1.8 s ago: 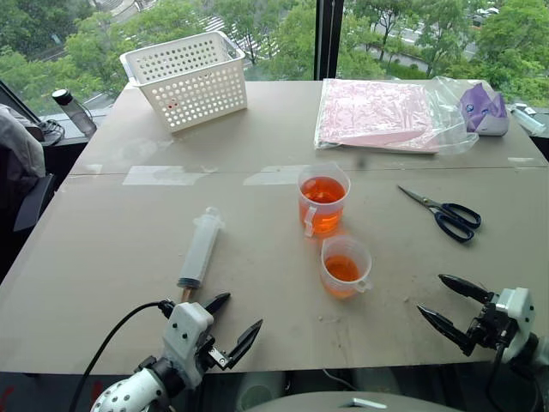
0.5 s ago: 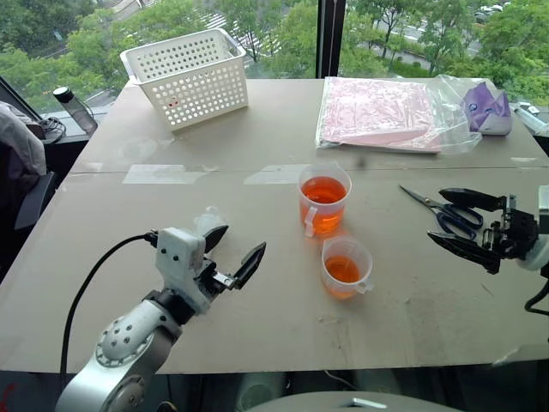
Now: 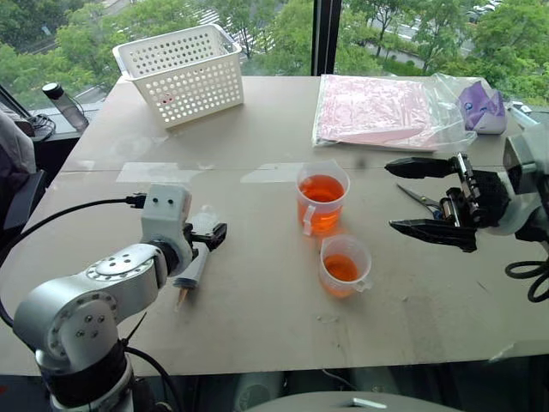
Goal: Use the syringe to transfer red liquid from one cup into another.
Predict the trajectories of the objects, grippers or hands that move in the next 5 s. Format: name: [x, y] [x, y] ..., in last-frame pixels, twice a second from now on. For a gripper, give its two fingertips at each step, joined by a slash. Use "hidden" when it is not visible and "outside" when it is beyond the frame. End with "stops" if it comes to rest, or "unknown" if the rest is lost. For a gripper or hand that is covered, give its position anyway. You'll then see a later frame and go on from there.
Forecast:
large clear plastic syringe: [196, 251] [198, 251] [196, 251] [196, 250] [208, 169] [265, 97] [310, 100] [332, 125] [342, 139] stops
left gripper: [190, 223]/[226, 225] [181, 223]/[214, 233] [190, 229]/[220, 241] [190, 231]/[214, 240] [196, 154]/[223, 159] [248, 83]/[282, 90] [296, 85]/[327, 98] [322, 109]/[346, 127] [334, 123]/[355, 143] stops
right gripper: [384, 167]/[389, 223] [368, 172]/[375, 233] [374, 179]/[372, 235] [373, 188]/[374, 244] [376, 180]/[376, 235] [413, 115]/[403, 153] [420, 73]/[399, 100] [391, 67]/[365, 93] [363, 73]/[346, 90] [345, 85]/[340, 92] [345, 79]/[340, 84]

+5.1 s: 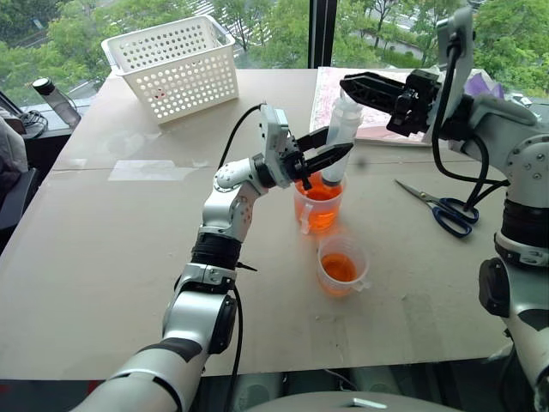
large clear plastic syringe: [341, 141] [339, 142] [337, 145] [336, 146] [338, 110] [346, 97] [375, 146] [386, 190] [386, 201] [389, 202] [391, 214]
left gripper: [334, 125]/[353, 144] [331, 130]/[352, 148] [329, 135]/[349, 153] [328, 137]/[347, 156] [327, 104]/[350, 126] [334, 91]/[359, 116] [360, 140]/[384, 169] [370, 183]/[390, 215] [373, 191]/[390, 223] [378, 193]/[396, 223] [383, 198]/[401, 230]
right gripper: [345, 77]/[340, 82] [344, 76]/[339, 81] [343, 76]/[338, 81] [364, 58]/[352, 66] [418, 86]/[409, 96] [429, 145]/[416, 162] [441, 164]/[427, 184] [454, 124]/[448, 147] [425, 142]/[421, 172] [407, 153]/[406, 161] [412, 173]/[409, 182]

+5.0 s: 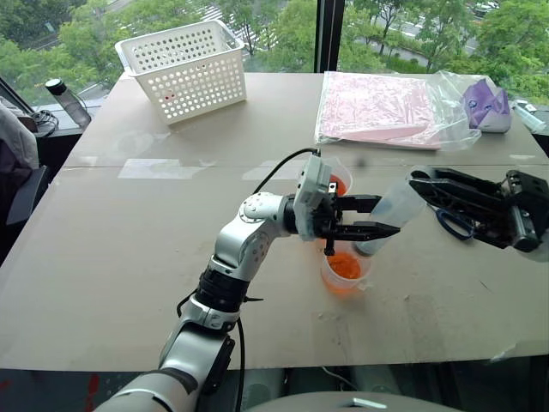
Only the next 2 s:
large clear plastic syringe: [391, 214] [381, 222] [382, 196] [372, 140] [272, 124]
left gripper: [383, 198]/[401, 230] [377, 203]/[393, 234] [373, 180]/[394, 210] [360, 125]/[387, 150] [264, 105]/[288, 119]
right gripper: [412, 173]/[409, 182] [401, 184]/[399, 192] [413, 159]/[416, 184] [428, 165]/[426, 181] [440, 191]/[431, 206]

